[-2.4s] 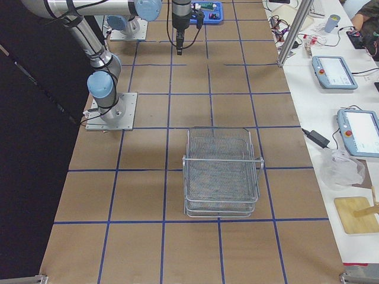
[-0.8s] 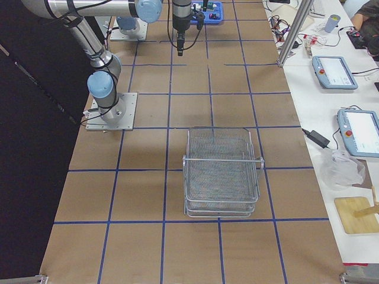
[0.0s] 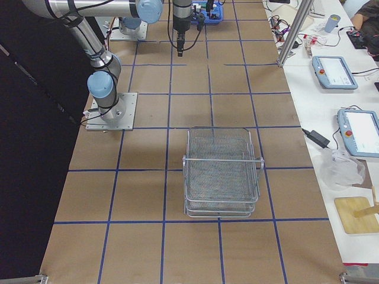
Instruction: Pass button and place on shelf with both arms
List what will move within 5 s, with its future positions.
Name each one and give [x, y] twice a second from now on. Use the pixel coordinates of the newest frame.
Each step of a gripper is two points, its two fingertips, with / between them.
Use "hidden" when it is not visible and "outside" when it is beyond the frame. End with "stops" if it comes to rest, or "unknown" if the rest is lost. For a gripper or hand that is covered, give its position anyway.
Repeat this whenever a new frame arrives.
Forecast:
left gripper: [180, 57]/[180, 54] [180, 57]/[180, 54] [181, 57]/[181, 54] [181, 58]/[181, 55] [182, 59]/[181, 56] [183, 61]/[181, 58] [187, 57]/[184, 52] [191, 50]/[188, 44] [192, 46]/[190, 40] [198, 42]/[193, 38] [203, 37]/[196, 35]
right gripper: [208, 12]/[208, 10] [209, 13]/[209, 11] [209, 14]/[209, 12] [211, 14]/[210, 13] [213, 15]/[212, 13] [215, 15]/[213, 13] [215, 16]/[213, 15] [214, 18]/[211, 17] [211, 19]/[207, 19] [208, 21]/[204, 20] [205, 22]/[201, 22]

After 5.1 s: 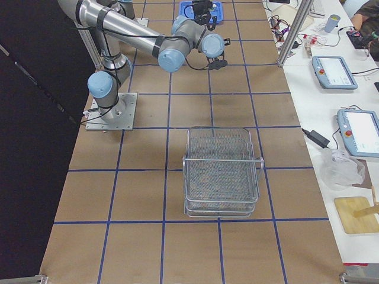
left gripper: [205, 35]/[197, 34] [206, 34]/[197, 33] [206, 33]/[197, 32] [207, 31]/[197, 31] [206, 29]/[196, 29] [205, 28]/[196, 28] [204, 28]/[196, 28] [204, 28]/[197, 28] [203, 28]/[198, 28] [202, 28]/[198, 28] [201, 32]/[198, 31]

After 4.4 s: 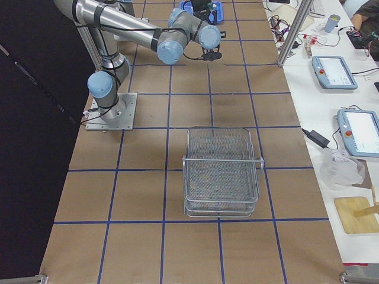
red push button: hidden hidden hidden hidden [205, 105] [212, 117] [220, 131] [219, 136] [216, 139] [217, 139] [219, 137]
left gripper: [203, 28]/[198, 28] [201, 32]/[198, 30] [200, 44]/[198, 42] [202, 73]/[202, 70] [205, 102]/[205, 98] [212, 118]/[212, 115] [220, 132]/[220, 129] [219, 138]/[219, 134] [216, 141]/[216, 137] [213, 143]/[213, 138] [209, 146]/[210, 139]
right gripper: [205, 24]/[196, 24] [208, 20]/[200, 19] [211, 18]/[203, 17] outside outside outside outside outside outside outside outside

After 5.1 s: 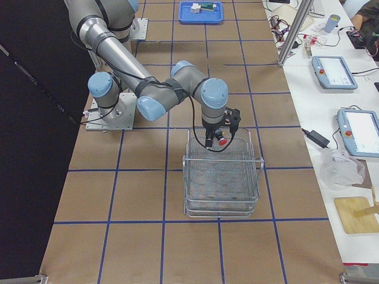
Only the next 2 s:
left gripper: [208, 147]/[210, 139] [204, 134]/[205, 128] [201, 92]/[202, 87] [198, 59]/[198, 55] [191, 55]/[191, 52]

